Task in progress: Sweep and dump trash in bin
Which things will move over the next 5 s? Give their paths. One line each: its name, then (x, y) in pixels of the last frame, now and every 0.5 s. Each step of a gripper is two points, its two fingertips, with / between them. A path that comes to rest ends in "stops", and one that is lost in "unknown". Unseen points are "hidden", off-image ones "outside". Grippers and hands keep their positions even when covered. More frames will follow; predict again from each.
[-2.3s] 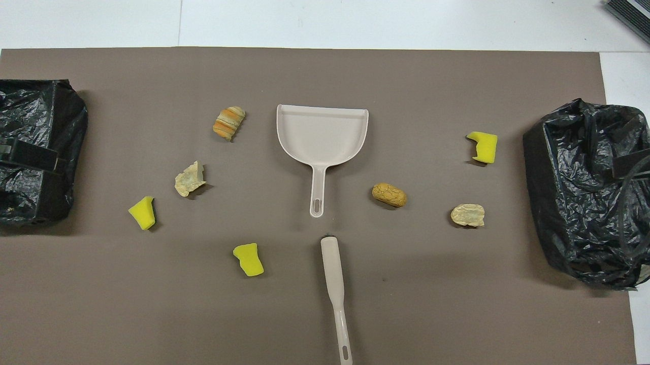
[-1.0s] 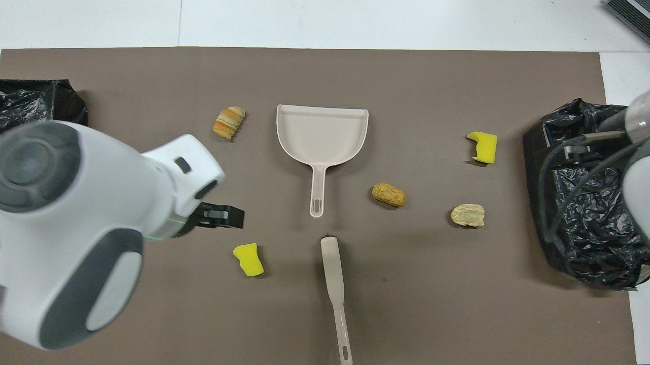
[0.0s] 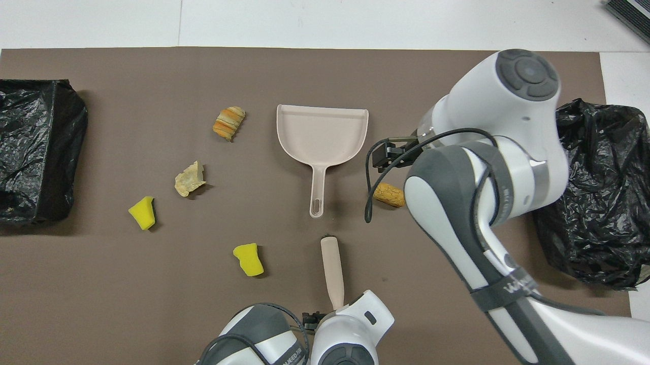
beige dustpan: (322, 142) (322, 142) (322, 142) (322, 141) (321, 142) (340, 142) (360, 148) (372, 173) (368, 186) (355, 187) (344, 188)
beige hand brush: (336, 296) (336, 296) (324, 299) (286, 295) (249, 261) (219, 199) (184, 148) (125, 164) (101, 213) (158, 234) (206, 224)
pale jagged bread chunk: (190, 179) (190, 179) (190, 179) (190, 179) (190, 179) (192, 179) (192, 178) (190, 177) (190, 177) (191, 177) (215, 165)
yellow sponge wedge: (143, 213) (143, 213) (143, 213) (143, 213) (143, 213) (143, 213) (143, 213) (143, 213) (147, 213) (178, 216) (228, 207)
oblong yellow sponge piece: (249, 260) (249, 260) (249, 260) (249, 260) (231, 243) (206, 230) (185, 220) (185, 220) (186, 220) (197, 222) (239, 218)
robot's left gripper: (360, 319)/(320, 315) (354, 330)/(324, 326) (337, 323)/(325, 321) (284, 324)/(272, 320) (245, 297)/(234, 294) (190, 231)/(179, 228) (186, 178)/(175, 175) (115, 196)/(103, 196) (114, 242)/(101, 247) (176, 257)/(165, 262) (221, 242)/(210, 245)
robot's right gripper: (425, 168)/(383, 168) (373, 180)/(334, 178) (338, 189)/(300, 185) (326, 184)/(310, 183) (325, 184)/(313, 184) (366, 171)/(354, 177) (413, 164)/(406, 175) (428, 171)/(426, 184) (416, 177)/(415, 190) (403, 177)/(403, 190) (394, 177)/(394, 190)

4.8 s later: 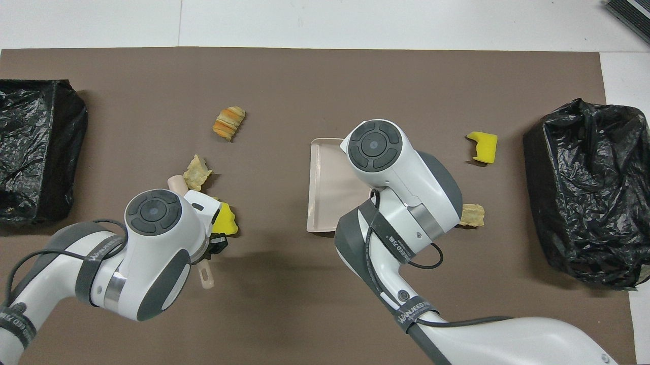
beige hand brush: (191, 230) (229, 214) (204, 182) (182, 133) (192, 135) (226, 170) (236, 183) (215, 210) (238, 226) (271, 215) (305, 230)
orange-striped pastry: (230, 123) (230, 123) (230, 123) (230, 123) (230, 123) (264, 158) (277, 169) (277, 171) (277, 171) (288, 162) (313, 164)
pale jagged bread chunk: (197, 173) (243, 153) (240, 142) (241, 144) (241, 144) (274, 176) (285, 189) (285, 191) (285, 191) (307, 172) (329, 162)
yellow sponge wedge: (212, 213) (251, 197) (251, 195) (251, 195) (251, 195) (253, 197) (259, 202) (260, 201) (262, 201) (294, 189) (327, 190)
oblong yellow sponge piece: (224, 220) (261, 216) (262, 217) (262, 217) (262, 217) (262, 217) (262, 220) (261, 220) (265, 216) (299, 209) (335, 218)
robot's left gripper: (207, 254)/(196, 258) (239, 241)/(227, 242) (206, 210)/(194, 209) (173, 162)/(162, 158) (178, 160)/(169, 153) (209, 196)/(201, 188) (232, 213)/(222, 209) (223, 236)/(211, 239) (259, 252)/(249, 257) (279, 240)/(269, 241) (320, 259)/(309, 259)

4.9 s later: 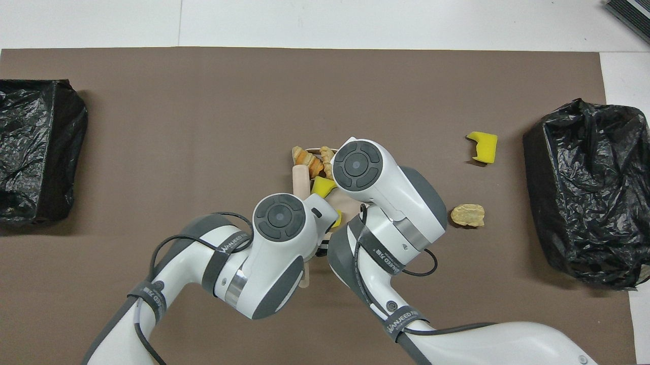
beige dustpan: (338, 195) (343, 195) (347, 194) (368, 185) (415, 173) (496, 162) (590, 168) (624, 173) (631, 160) (638, 156) (602, 139)
beige hand brush: (302, 223) (314, 249) (290, 248) (263, 286) (268, 312) (270, 316) (268, 313) stops
orange-striped pastry: (308, 161) (329, 170) (333, 170) (353, 163) (397, 151) (476, 140) (569, 144) (618, 151) (565, 149) (557, 153) (557, 153)
pale jagged bread chunk: (329, 162) hidden hidden (380, 160) (421, 148) (501, 136) (596, 140) (639, 138) (600, 142) (577, 159) hidden
yellow sponge wedge: (323, 188) (339, 198) (342, 198) (364, 189) (410, 178) (492, 168) (587, 174) (632, 179) (574, 180) (578, 182) hidden
oblong yellow sponge piece: (330, 218) (348, 218) (348, 220) (372, 212) (422, 201) (507, 191) (603, 198) (636, 202) (575, 204) (583, 212) (583, 212)
robot's left gripper: (309, 251)/(298, 252) (321, 268)/(310, 268) (300, 278)/(288, 278) (267, 318)/(254, 319) (275, 356)/(263, 357) (275, 359)/(264, 359) (272, 353)/(260, 353) (276, 299)/(237, 299) (200, 226)/(154, 221) (134, 184)/(80, 176) (114, 174)/(57, 166)
robot's right gripper: (389, 184)/(390, 197) (395, 184)/(395, 196) (398, 183)/(398, 196) (421, 171)/(422, 184) (471, 152)/(474, 165) (558, 138)/(562, 151) outside outside outside outside outside

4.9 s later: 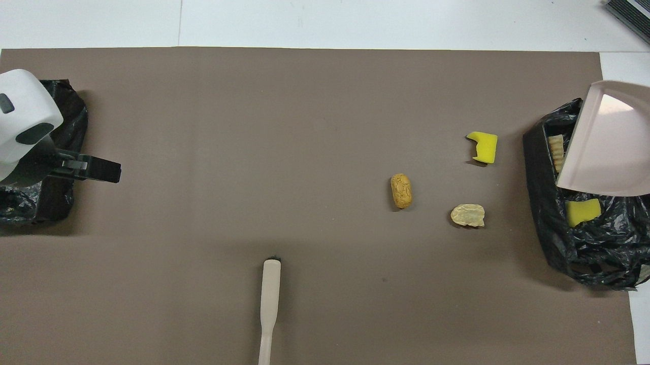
beige dustpan: (611, 140) (522, 130) (423, 130) (348, 142) (309, 154) (289, 162) stops
beige hand brush: (269, 309) (269, 309) (269, 309) (269, 309) (269, 309) (269, 309) (269, 309) (269, 309) (269, 309) (276, 312) (287, 316)
robot's left gripper: (114, 174)/(57, 166) (114, 178)/(57, 170) (112, 179)/(55, 171) (108, 178)/(51, 171) (102, 177)/(45, 171) (102, 177)/(45, 171) (98, 177)/(40, 171) (100, 171)/(42, 165) (184, 174)/(136, 162) (278, 204)/(238, 192) (300, 209)/(263, 200)
robot's right gripper: outside (585, 165)/(574, 176) (460, 176)/(447, 182) (362, 192)/(348, 193) (309, 198)/(297, 198) (297, 206)/(276, 207) (301, 230)/(260, 230) (286, 299)/(244, 296) (293, 348)/(253, 343) (283, 355)/(263, 353) (285, 358)/(273, 357)

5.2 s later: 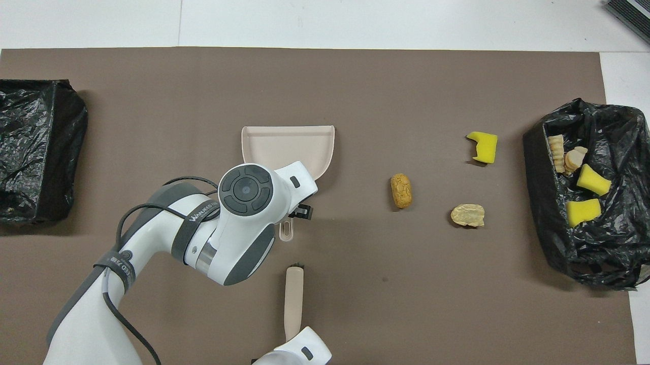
beige dustpan: (287, 163) (288, 162) (293, 157) (279, 164) (280, 188) (282, 198) stops
beige hand brush: (292, 318) (348, 294) (418, 257) (470, 229) (495, 178) (489, 165) (467, 177) (427, 186) (480, 199) (494, 220) (483, 222)
golden-brown nugget: (401, 191) (401, 191) (401, 191) (401, 191) (401, 191) (401, 191) (401, 191) (392, 191) (386, 192) stops
L-shaped yellow sponge piece: (483, 147) (483, 147) (483, 147) (483, 147) (483, 147) (471, 155) (451, 169) (409, 177) (418, 175) stops
robot's left gripper: (299, 210)/(263, 202) (296, 210)/(276, 205) (289, 205)/(276, 201) (245, 204)/(234, 196) (237, 214)/(231, 202) (232, 215)/(229, 201) stops
robot's right gripper: (295, 363)/(284, 362) (354, 333)/(342, 333) (425, 288)/(413, 287) (484, 255)/(472, 257) (512, 201)/(500, 205) (527, 167)/(516, 172) (484, 195)/(473, 198) (441, 209)/(430, 211) (493, 222)/(481, 224) (511, 248)/(499, 249) (489, 250)/(477, 250)

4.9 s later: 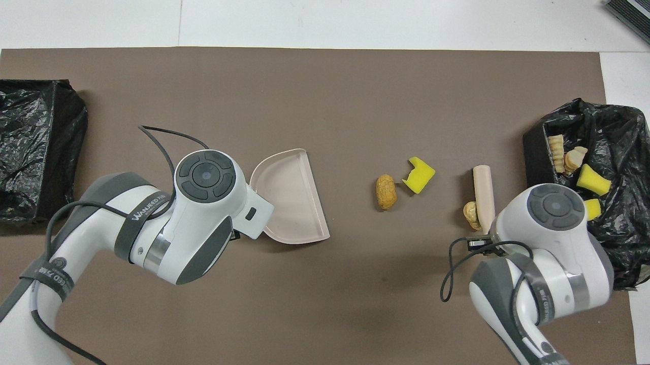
beige dustpan: (282, 201) (282, 201) (282, 201) (282, 201) (279, 199) (274, 197) (256, 184) (229, 166) (154, 157) (55, 144) (14, 137)
beige hand brush: (487, 223) (450, 210) (407, 202) (346, 218) (334, 220) (349, 211) (348, 222) (337, 244) (312, 287) (304, 306) (305, 309)
golden-brown nugget: (386, 192) (384, 192) (370, 194) (305, 218) (281, 222) (269, 219) (247, 208) (219, 192) (148, 187) (59, 180) hidden
L-shaped yellow sponge piece: (418, 175) (414, 175) (382, 172) (314, 193) (291, 197) (287, 193) (270, 182) (244, 165) (172, 158) (72, 144) (1, 120)
pale oval bread piece: (472, 215) (435, 206) (395, 200) (333, 220) (308, 228) (299, 229) (278, 220) (250, 205) (180, 196) (85, 182) (13, 160)
robot's left gripper: (231, 217)/(228, 204) (231, 217)/(227, 204) (231, 217)/(227, 204) (231, 217)/(227, 204) (222, 212)/(221, 198) (218, 205)/(217, 191) (211, 193)/(212, 179) (168, 172)/(168, 158) (81, 169)/(80, 154) outside outside
robot's right gripper: (496, 250)/(484, 250) (458, 235)/(447, 235) (418, 227)/(408, 227) (361, 244)/(351, 246) (328, 254)/(318, 256) (342, 251)/(331, 252) (386, 236)/(375, 236) (350, 277)/(338, 278) (318, 328)/(305, 328) (311, 343)/(299, 344) (313, 347)/(302, 348)

